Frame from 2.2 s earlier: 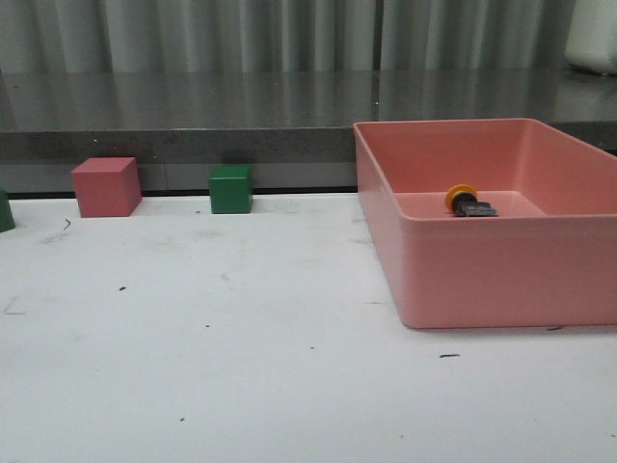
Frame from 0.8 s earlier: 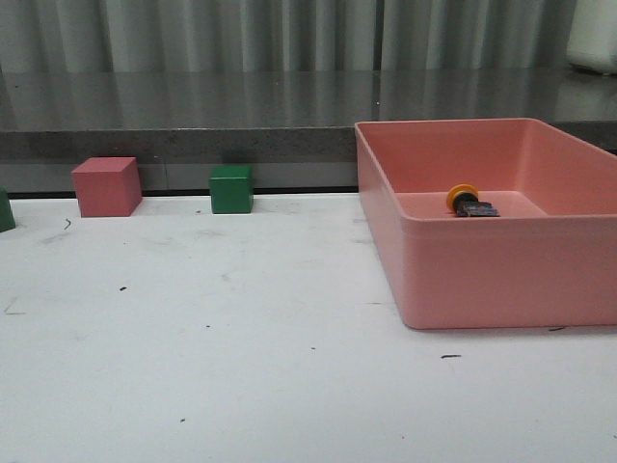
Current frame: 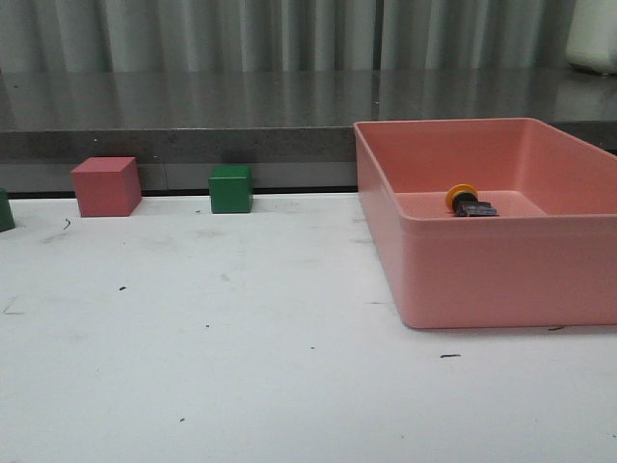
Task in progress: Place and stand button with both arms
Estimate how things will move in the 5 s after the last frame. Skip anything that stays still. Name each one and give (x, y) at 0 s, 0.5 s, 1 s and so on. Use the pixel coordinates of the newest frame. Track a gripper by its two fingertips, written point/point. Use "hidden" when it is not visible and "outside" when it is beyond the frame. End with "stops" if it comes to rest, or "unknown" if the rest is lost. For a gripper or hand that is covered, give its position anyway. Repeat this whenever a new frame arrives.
yellow-capped push button: (471, 205) (471, 205) (471, 205) (471, 205) (471, 205) (471, 205) (471, 205) (474, 201) (417, 174) (324, 134) (231, 94)
robot's right gripper: outside outside outside outside (565, 71)/outside (484, 157)/(542, 156) (448, 202)/(499, 202) (452, 225)/(485, 226) (431, 132)/(466, 133) outside/(348, 3) (188, 86)/(243, 92)

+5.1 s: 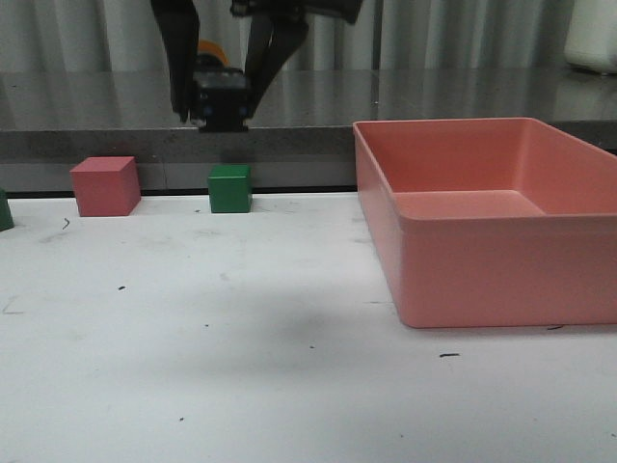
yellow-capped push button: (217, 88) (192, 144) (180, 213) (178, 280) (169, 299) (166, 304) stops
robot's right gripper: (188, 108)/(242, 114) (173, 176)/(224, 188) (149, 236)/(196, 251) (151, 286)/(196, 299) (146, 286)/(196, 300) (142, 281)/(195, 296) (173, 137)/(230, 134) outside outside outside outside

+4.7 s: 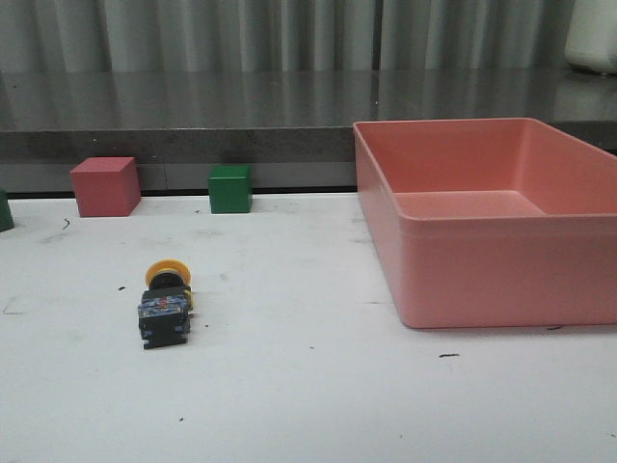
yellow-capped push button: (166, 304) (166, 304) (166, 304) (166, 304) (166, 304) (166, 304) (166, 304) (157, 303) (139, 286) (86, 176) (33, 67)
robot's left gripper: outside outside outside (69, 96)/(146, 102) (105, 245)/(181, 251) (126, 278)/(197, 278) (128, 303)/(198, 302) (142, 305)/(186, 304) (146, 283)/(180, 283) (112, 154)/(145, 159) outside

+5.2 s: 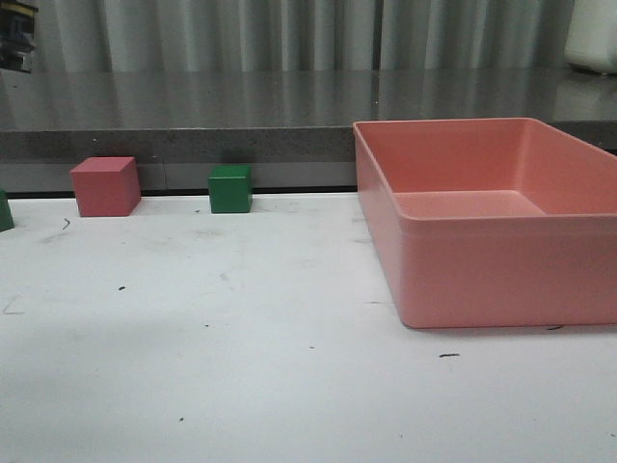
yellow-capped push button: (10, 19) (17, 88) (35, 136) (51, 188) (62, 230) (66, 244) (61, 254) (56, 261) stops
robot's left gripper: outside (4, 68)/(41, 71) (33, 118)/(66, 121) (53, 185)/(82, 185) (69, 225)/(97, 225) (71, 230)/(99, 230) (63, 244)/(92, 245) (48, 245)/(92, 247) (14, 206)/(63, 207) outside outside

